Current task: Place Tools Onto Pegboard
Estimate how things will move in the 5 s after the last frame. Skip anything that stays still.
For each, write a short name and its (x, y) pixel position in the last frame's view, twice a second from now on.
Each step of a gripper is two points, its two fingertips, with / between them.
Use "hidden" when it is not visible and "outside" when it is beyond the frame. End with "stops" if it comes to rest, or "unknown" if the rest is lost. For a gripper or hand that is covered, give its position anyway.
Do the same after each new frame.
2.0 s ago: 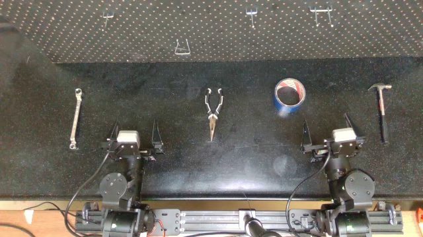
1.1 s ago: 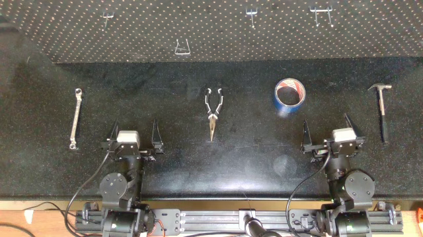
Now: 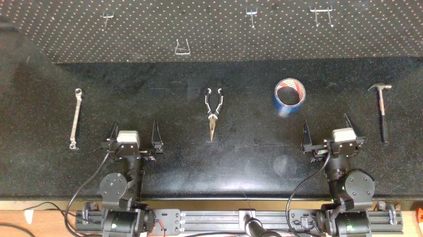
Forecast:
silver wrench: (76, 119) (76, 119) (76, 119) (87, 98) (99, 77) (110, 56) (119, 37) stops
left gripper: (117, 121)/(155, 119) (53, 122)/(83, 125) (70, 121)/(84, 120) (83, 101)/(94, 101) (96, 82)/(105, 81) (110, 62)/(116, 61) (94, 71)/(126, 70) (193, 103)/(220, 103) (202, 100)/(229, 99) (202, 102)/(229, 101) (208, 101)/(223, 101)

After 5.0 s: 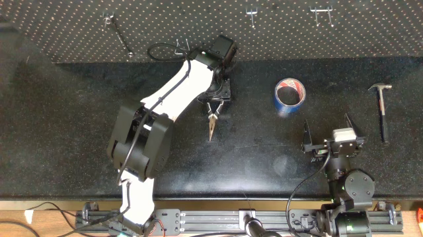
needle-nose pliers: (214, 113) (207, 96) (188, 56) (181, 40) (180, 38) hidden hidden (181, 48) stops
left gripper: (208, 101)/(223, 101) (199, 86)/(215, 86) (179, 47)/(195, 46) (172, 32)/(188, 30) (171, 29)/(186, 27) (165, 29)/(185, 27) (155, 31)/(185, 29) (111, 93)/(147, 90) (117, 116)/(153, 114) (118, 121)/(155, 118) (118, 121)/(155, 118)
right gripper: (305, 119)/(346, 113) (305, 119)/(346, 113) (305, 119)/(346, 113) (305, 119)/(346, 113) (305, 119)/(346, 113) (305, 119)/(346, 113) (305, 119)/(346, 113) (305, 119)/(346, 113) (305, 119)/(346, 113) (306, 119)/(346, 113) (293, 113)/(327, 108)

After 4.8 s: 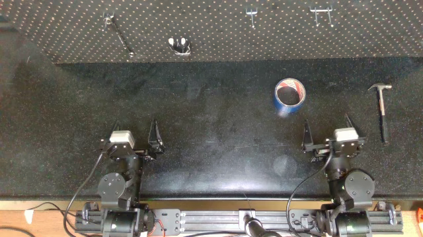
blue tape roll: (290, 95) (290, 95) (290, 95) (287, 90) (274, 65) (260, 39) (252, 25) stops
right gripper: (306, 119)/(346, 114) (272, 103)/(299, 100) (274, 99)/(288, 98) (272, 92)/(278, 92) (257, 71)/(264, 69) (242, 49)/(250, 46) (262, 57)/(278, 54) (337, 110)/(370, 109) (363, 125)/(396, 124) (367, 125)/(392, 123) (374, 123)/(384, 123)

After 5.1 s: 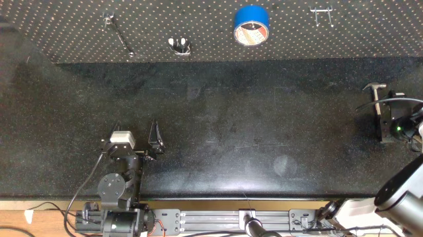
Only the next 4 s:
small claw hammer: (377, 110) (329, 65) (331, 46) (330, 38) (323, 33) (319, 29) stops
right gripper: (376, 123)/(383, 122) (330, 80)/(336, 78) (331, 62)/(338, 60) (329, 54)/(336, 53) (321, 52)/(333, 51) (321, 65)/(350, 61) (319, 95)/(361, 88) (317, 113)/(357, 111) (313, 116)/(352, 115)

